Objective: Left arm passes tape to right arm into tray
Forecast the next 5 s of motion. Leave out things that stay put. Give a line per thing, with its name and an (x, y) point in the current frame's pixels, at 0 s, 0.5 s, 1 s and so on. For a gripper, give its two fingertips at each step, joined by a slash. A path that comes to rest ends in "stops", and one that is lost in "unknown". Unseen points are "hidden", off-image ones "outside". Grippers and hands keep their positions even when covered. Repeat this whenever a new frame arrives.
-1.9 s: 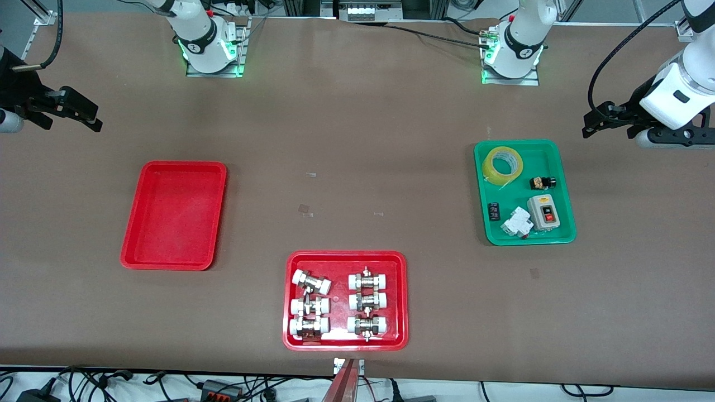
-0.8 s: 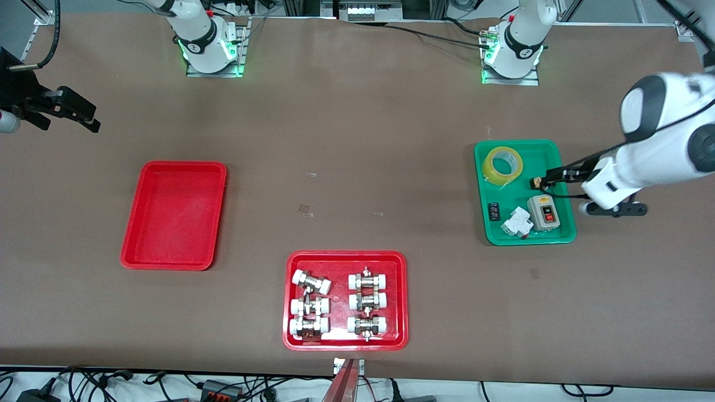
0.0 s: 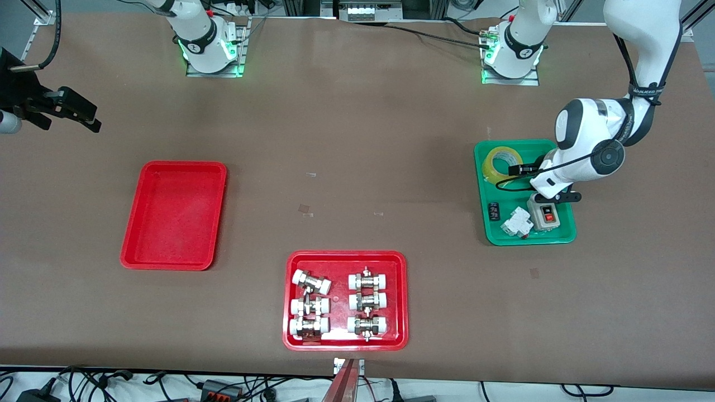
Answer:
yellow tape roll: (503, 165) (503, 166) (504, 169) (505, 170) (506, 173) (473, 174) (441, 175) (377, 201) (319, 223) (303, 227) (300, 228)
robot's left gripper: (511, 172)/(539, 171) (506, 172)/(527, 169) (514, 171)/(524, 170) (514, 170)/(526, 168) (517, 170)/(523, 169) (538, 159)/(545, 158) (494, 151)/(503, 150) (380, 196)/(385, 192) (310, 211)/(311, 204) (302, 214)/(301, 206) (296, 211)/(294, 203)
robot's right gripper: (50, 126)/(96, 128) (50, 126)/(96, 128) (50, 126)/(96, 128) (50, 126)/(96, 128) (50, 126)/(96, 128) (50, 126)/(96, 128) (55, 129)/(101, 131) (69, 130)/(113, 132) (108, 123)/(146, 120) (173, 150)/(196, 135) (222, 201)/(238, 182)

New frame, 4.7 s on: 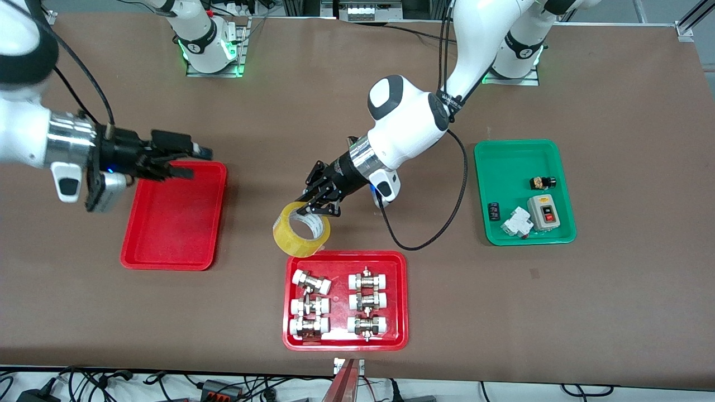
yellow tape roll: (302, 229) (299, 228) (297, 227) (296, 227) (296, 227) (254, 219) (212, 212) (188, 206) (178, 200) (170, 207) (171, 212)
robot's left gripper: (298, 212)/(297, 205) (295, 211)/(292, 203) (293, 210)/(291, 202) (293, 209)/(290, 202) (293, 211)/(290, 202) (323, 243)/(314, 211) (408, 257)/(413, 223) (487, 203)/(515, 183) (550, 167)/(591, 156) (546, 156)/(586, 147) (555, 161)/(596, 153)
robot's right gripper: (195, 174)/(213, 156) (239, 216)/(256, 197) (262, 233)/(281, 216) (274, 237)/(290, 224) (277, 237)/(289, 227) (274, 240)/(286, 230) (210, 227)/(218, 218) (163, 215)/(167, 205) (165, 210)/(169, 201) (156, 221)/(167, 201) (129, 231)/(150, 207)

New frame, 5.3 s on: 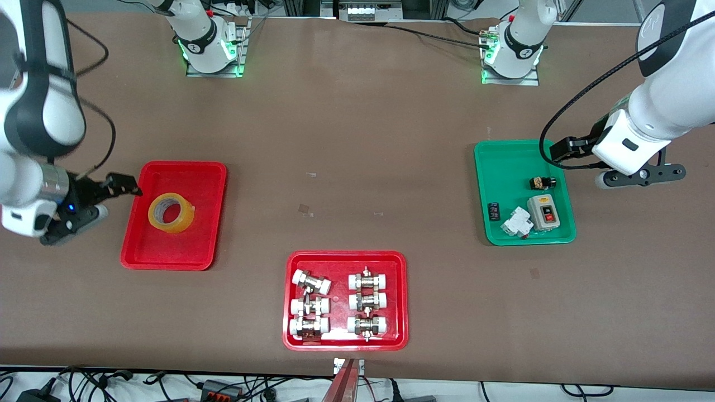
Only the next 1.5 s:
robot's right gripper: (107, 210)/(139, 192) (85, 151)/(127, 144) (67, 124)/(111, 127) (64, 124)/(109, 127)

